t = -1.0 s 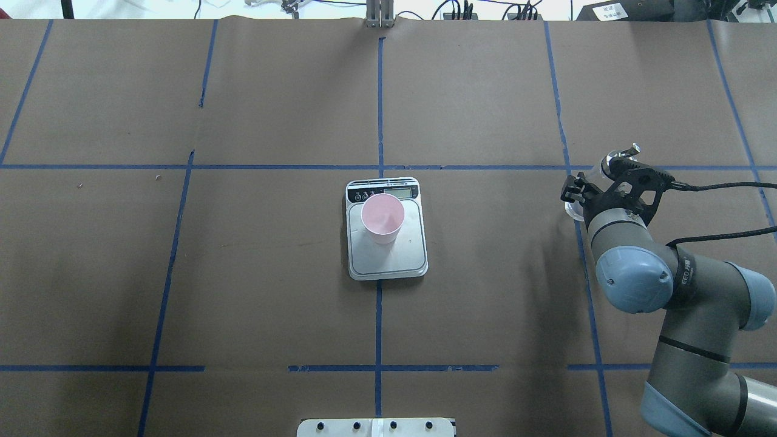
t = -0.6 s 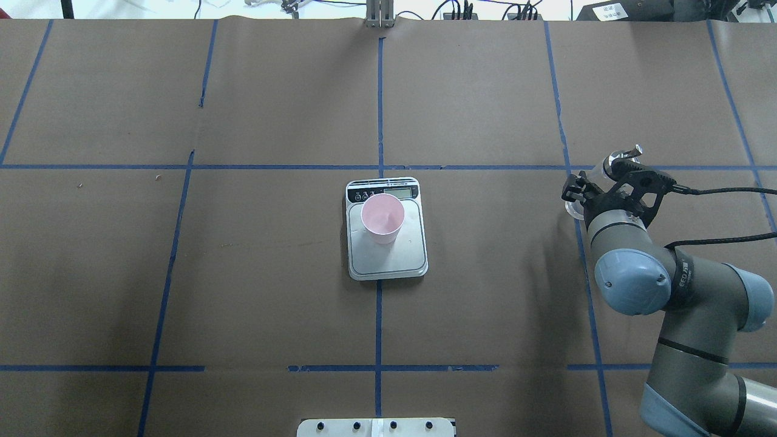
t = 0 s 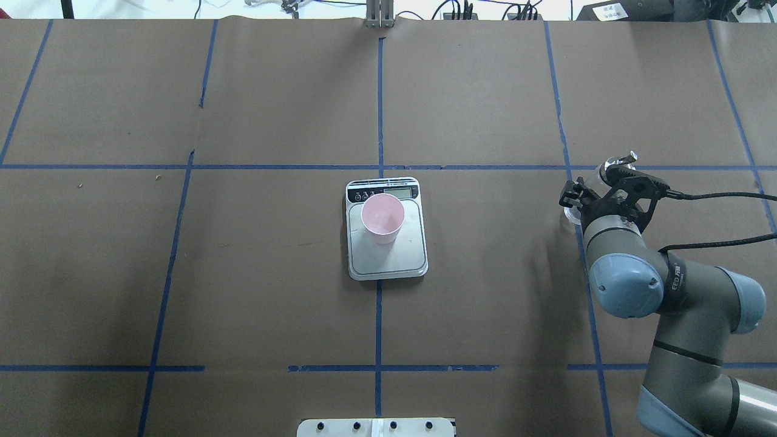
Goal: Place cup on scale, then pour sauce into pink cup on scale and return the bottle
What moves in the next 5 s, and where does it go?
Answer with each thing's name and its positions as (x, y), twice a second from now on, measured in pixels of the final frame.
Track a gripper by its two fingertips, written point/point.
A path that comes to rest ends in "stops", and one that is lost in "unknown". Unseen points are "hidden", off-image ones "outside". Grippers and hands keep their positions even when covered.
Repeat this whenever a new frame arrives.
robot's right gripper: (580, 182)/(611, 192) (579, 183)/(610, 193) (578, 184)/(610, 193) (578, 184)/(610, 193) (577, 184)/(611, 193) (572, 185)/(613, 196) (561, 195)/(607, 208) (556, 204)/(602, 216) (564, 228)/(615, 241) (568, 259)/(624, 275) (587, 227)/(645, 250)

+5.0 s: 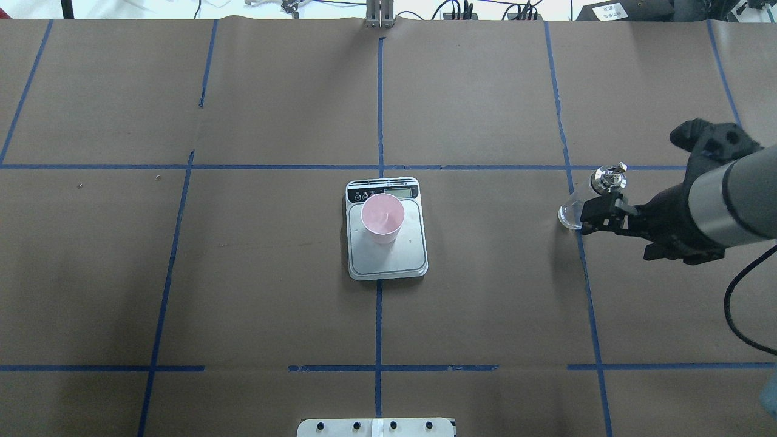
robot's right gripper: (584, 232)/(642, 254) (652, 157)/(710, 174) (748, 114)/outside outside outside outside outside outside outside stops

